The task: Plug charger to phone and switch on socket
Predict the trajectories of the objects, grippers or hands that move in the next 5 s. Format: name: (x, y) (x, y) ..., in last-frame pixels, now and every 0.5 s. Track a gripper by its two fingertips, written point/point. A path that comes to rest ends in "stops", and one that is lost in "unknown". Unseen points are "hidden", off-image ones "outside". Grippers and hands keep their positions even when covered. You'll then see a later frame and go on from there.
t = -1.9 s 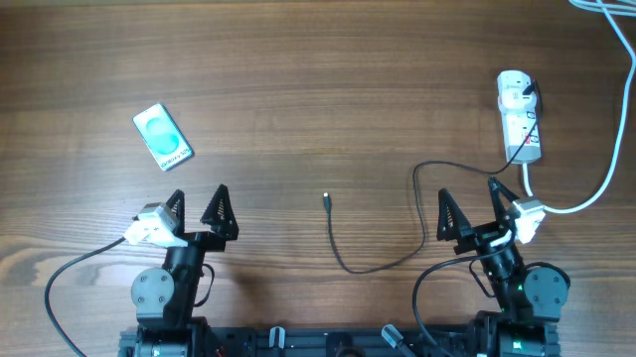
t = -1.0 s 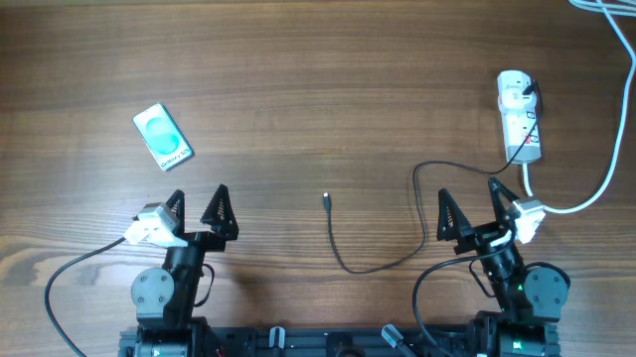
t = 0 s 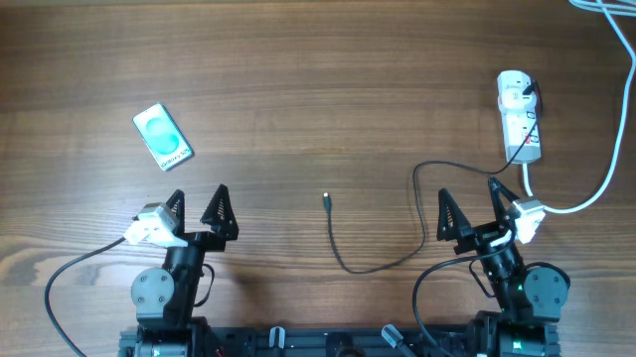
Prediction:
robot's left gripper: (181, 192)/(222, 186) (181, 192)/(222, 186) (201, 189)/(241, 193) (189, 163)/(234, 158) (156, 151)/(206, 129) (159, 151)/(209, 129) (151, 159)/(198, 132) (134, 159)/(170, 126) (139, 146)/(171, 113) (148, 152)/(178, 121) (147, 150)/(179, 121)

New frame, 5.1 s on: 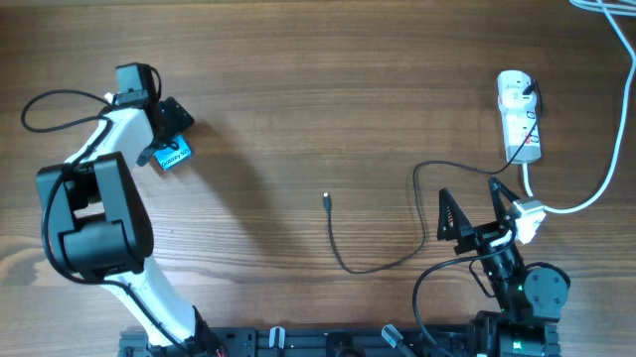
blue-screen Galaxy phone: (163, 137) (164, 137) (165, 136) (167, 136) (206, 128) (245, 120) (287, 121) (303, 129) (303, 133) (305, 136) (306, 138)
robot's left gripper: (147, 151)/(181, 123) (154, 153)/(187, 130) (157, 152)/(186, 133) (160, 151)/(183, 135) (161, 154)/(186, 139) (206, 128)/(232, 117) (284, 128)/(312, 120) (293, 135)/(321, 131) (289, 140)/(317, 137) (281, 145)/(323, 139) (283, 146)/(325, 139)

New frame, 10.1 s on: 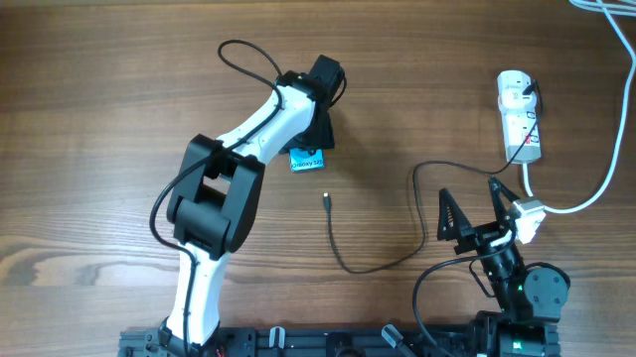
blue-screen Galaxy phone: (304, 139) (305, 134) (309, 132) (311, 143) (312, 141) (321, 126) (321, 121) stops
robot's left gripper: (291, 147)/(319, 145) (301, 135)/(332, 130) (302, 151)/(332, 140) (303, 161)/(334, 150) (303, 161)/(334, 150) (315, 141)/(345, 131) (315, 135)/(344, 122) (316, 135)/(343, 120) (316, 133)/(343, 116) stops
robot's right gripper: (444, 190)/(490, 179) (444, 190)/(490, 179) (444, 190)/(490, 179) (444, 190)/(490, 179) (444, 190)/(490, 179) (444, 190)/(490, 179) (452, 185)/(475, 185) (448, 188)/(454, 193) (418, 182)/(434, 189) (365, 157)/(392, 169) (328, 130)/(356, 146)

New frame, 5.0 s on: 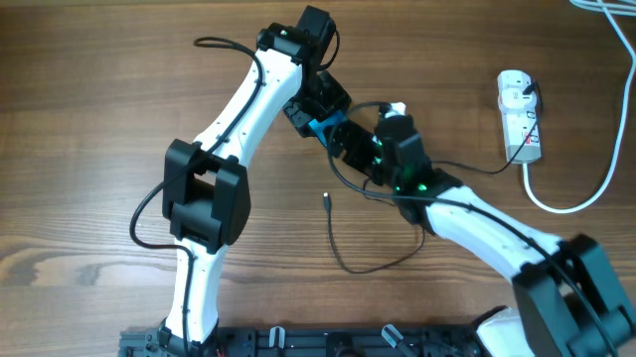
blue-screen Galaxy phone: (320, 116) (320, 116) (320, 116) (318, 120) (330, 115) (343, 112) (339, 125) (327, 115) (303, 117) (296, 120) (296, 118)
robot's left gripper: (317, 132)/(343, 113) (318, 131)/(343, 113) (318, 131)/(343, 113) (318, 130)/(344, 111) (273, 128)/(314, 100) (264, 125)/(311, 100) (264, 150)/(306, 124) (274, 179)/(292, 153) (278, 163)/(284, 138) (278, 146)/(282, 120) (281, 108)/(283, 84)
robot's right gripper: (327, 129)/(355, 145) (333, 129)/(347, 139) (337, 129)/(339, 132) (335, 134)/(336, 135) (351, 127)/(352, 128) (360, 121)/(361, 122) (353, 135)/(354, 135) (349, 130)/(350, 131) (322, 124)/(323, 125) (314, 126)/(315, 127) (313, 123)/(313, 124)

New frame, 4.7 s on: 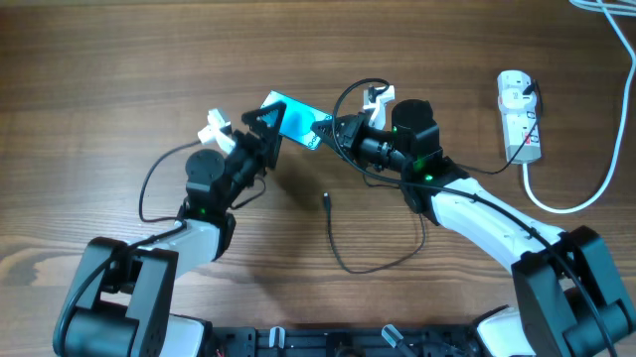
blue-screen Galaxy phone: (296, 120) (296, 116) (295, 116) (294, 115) (292, 113) (293, 112) (296, 111) (304, 109) (316, 107) (328, 104) (330, 103)
robot's left gripper: (280, 127)/(283, 102) (282, 108)/(282, 83) (284, 107)/(281, 81) (284, 105)/(281, 88) (284, 102)/(283, 98) (287, 103)/(287, 103) (282, 116)/(282, 115) (317, 85)/(317, 85) (334, 89)/(334, 89) stops
robot's right gripper: (314, 126)/(314, 127) (313, 123)/(313, 124) (312, 125)/(313, 125) (312, 126)/(312, 127) (312, 125)/(312, 126) (305, 116)/(317, 141) (341, 123)/(358, 140) (367, 158)/(401, 172) (378, 173)/(416, 188) (378, 177)/(417, 191) (375, 179)/(415, 188)

